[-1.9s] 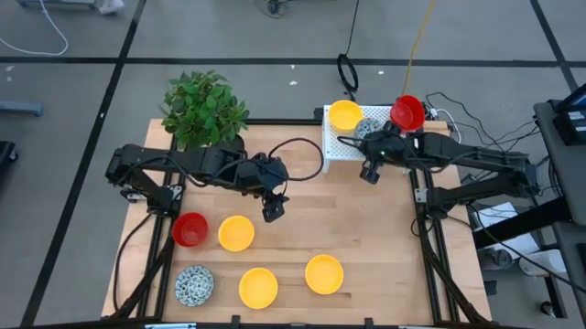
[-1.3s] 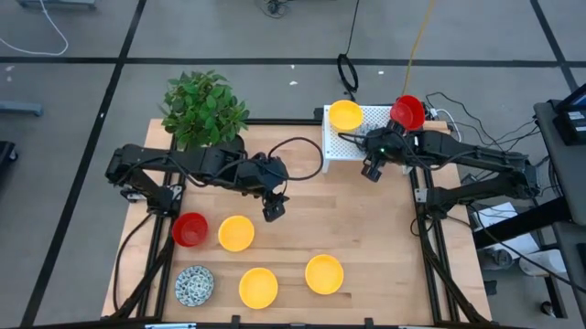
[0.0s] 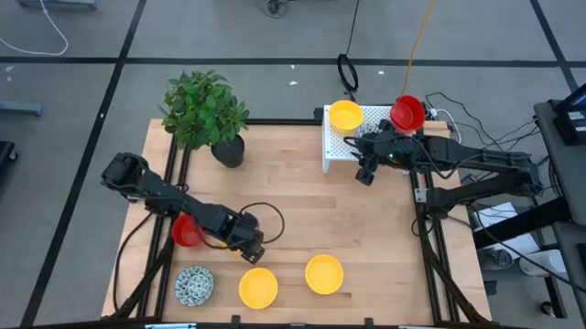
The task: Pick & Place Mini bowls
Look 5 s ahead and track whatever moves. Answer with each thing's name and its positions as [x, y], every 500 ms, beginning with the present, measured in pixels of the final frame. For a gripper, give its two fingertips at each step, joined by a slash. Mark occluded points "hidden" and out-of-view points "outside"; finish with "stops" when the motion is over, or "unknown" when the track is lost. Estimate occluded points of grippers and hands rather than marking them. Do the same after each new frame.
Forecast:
yellow mini bowl: [236, 233] [238, 231] [281, 207] [289, 203] [296, 201] [295, 203] [294, 205] [295, 206] [297, 207] [313, 175] [330, 137]
robot's left gripper: [242, 245]/[252, 253] [256, 248]/[256, 249] [284, 220]/[284, 221] [290, 209]/[290, 209] [301, 216]/[301, 216] [304, 210]/[306, 217] [286, 205]/[289, 215] [277, 208]/[279, 217] [277, 208]/[279, 217] [278, 204]/[281, 212] [279, 195]/[283, 204]
robot's right gripper: [351, 152]/[355, 144] [351, 152]/[355, 145] [346, 160]/[347, 155] [334, 171]/[335, 165] [335, 172]/[336, 166] [339, 181]/[342, 170] [320, 210]/[319, 198] [310, 227]/[306, 217] [305, 225]/[302, 218] [308, 210]/[308, 210] [331, 122]/[331, 122]

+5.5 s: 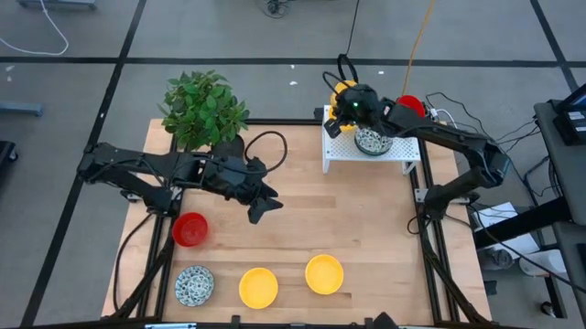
yellow mini bowl: [347, 97] [346, 105] [345, 110] stops
red mini bowl: [190, 229] [190, 229] [190, 229] [190, 229] [190, 229] [192, 233] [229, 225] [288, 209] [303, 205] [308, 204] [313, 204]
robot's left gripper: [279, 195]/[283, 204] [279, 194]/[282, 205] [279, 195]/[282, 205] [258, 216]/[263, 225] [206, 236]/[216, 243] [203, 242]/[212, 246] [235, 243]/[235, 243] [294, 225]/[294, 225] [315, 218]/[315, 218] [317, 215]/[320, 222] [314, 207]/[319, 220]
robot's right gripper: [333, 108]/[333, 108] [334, 117]/[334, 117] [331, 121]/[334, 118] [335, 118]/[341, 112] [340, 148]/[344, 138] [341, 163]/[343, 153] [349, 181]/[350, 175] [353, 202]/[353, 196] [355, 204]/[355, 196] [356, 204]/[357, 196] [352, 207]/[352, 199]

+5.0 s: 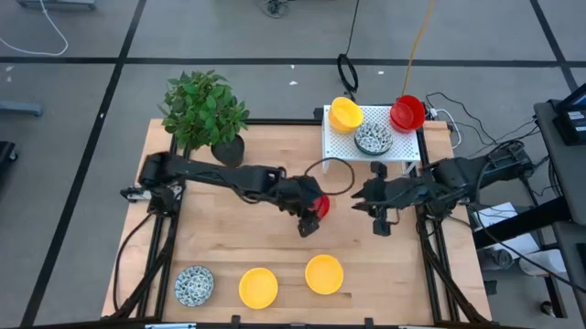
red mini bowl: [313, 204] [312, 204] [312, 204] [312, 204] [314, 199] [317, 192] [377, 120] [412, 97] [407, 97] [406, 95] [407, 92]
robot's left gripper: [314, 207]/[319, 220] [289, 205]/[292, 217] [270, 216]/[273, 226] [264, 220]/[267, 229] [264, 219]/[267, 228] [265, 218]/[267, 227] [267, 212]/[269, 221] [268, 206]/[271, 215] [268, 205]/[271, 214] [269, 202]/[271, 212] [270, 200]/[272, 210]
robot's right gripper: [352, 207]/[352, 199] [327, 208]/[327, 200] [309, 218]/[309, 205] [313, 227]/[311, 216] [315, 222]/[314, 222] [316, 212]/[316, 212] [364, 139]/[364, 139] [393, 110]/[393, 110] [386, 111]/[386, 111] [398, 97]/[398, 97] [390, 104]/[390, 104]

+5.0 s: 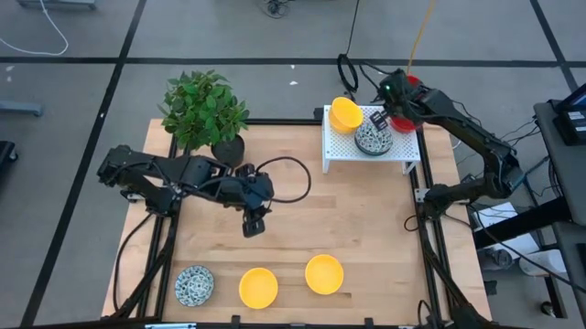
red mini bowl: [407, 92] [409, 101] [409, 109] [407, 113] [407, 116] hidden hidden hidden hidden hidden [407, 116]
blue speckled bowl: [194, 285] [194, 285] [194, 285] [194, 285] [194, 285] [194, 285] [194, 283] [201, 267] [250, 221] [296, 198] [310, 201]
robot's left gripper: [270, 200]/[272, 210] [270, 198]/[272, 208] [270, 196]/[273, 205] [259, 225]/[262, 233] [221, 274]/[228, 279] [201, 293]/[210, 295] [205, 290]/[213, 293] [213, 275]/[214, 275] [263, 223]/[263, 224] [300, 211]/[300, 212] [312, 213]/[311, 214]
robot's right gripper: [390, 104]/[390, 104] [395, 120]/[395, 120] [393, 121]/[396, 119] [397, 118]/[405, 114] [383, 123]/[389, 118] [376, 128]/[381, 123] [375, 129]/[380, 124] [375, 129]/[380, 124] [375, 129]/[380, 124] [368, 141]/[373, 136] [357, 154]/[361, 147]

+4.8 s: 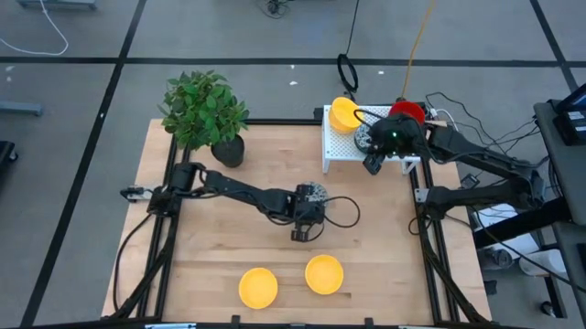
blue speckled bowl: [311, 199] [307, 202] [306, 204] [306, 204] [307, 204] [308, 204] [325, 183] [345, 157] [355, 150] [365, 142] [373, 136]
robot's left gripper: [312, 212]/[312, 214] [309, 217]/[310, 221] [297, 205]/[301, 218] [270, 193]/[278, 203] [264, 192]/[271, 201] stops
robot's right gripper: [361, 149]/[365, 143] [355, 160]/[359, 152] [351, 175]/[353, 164] [327, 215]/[325, 203] [320, 224]/[317, 213] [317, 221]/[315, 213] [316, 219]/[316, 218] [339, 179]/[339, 179] [366, 146]/[366, 146] [363, 148]/[363, 148] [360, 149]/[365, 142]

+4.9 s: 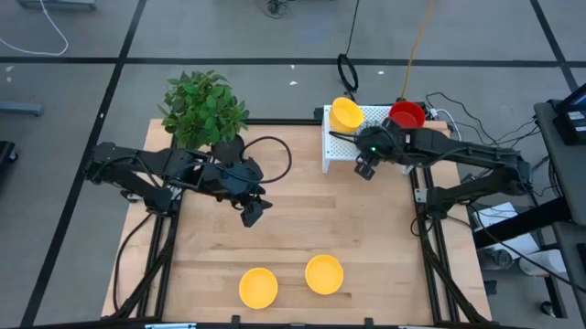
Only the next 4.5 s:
shallow yellow dish: [324, 274] [324, 274] [324, 274] [325, 273] [328, 266] [331, 219] [335, 133] [339, 104] [342, 107] [346, 111]
robot's left gripper: [267, 192]/[272, 204] [266, 192]/[272, 204] [265, 193]/[272, 203] [265, 194]/[272, 203] [265, 194]/[272, 203] [265, 190]/[273, 200] [264, 154]/[274, 163] [261, 139]/[271, 149] [260, 133]/[269, 143] [262, 140]/[271, 149]
robot's right gripper: [361, 149]/[364, 144] [354, 194]/[355, 187] [329, 245]/[328, 233] [322, 263]/[318, 249] [320, 259]/[319, 257] [320, 213]/[320, 212] [345, 105]/[345, 105] [344, 91]/[344, 91] [357, 93]/[357, 93] [355, 97]/[357, 96]

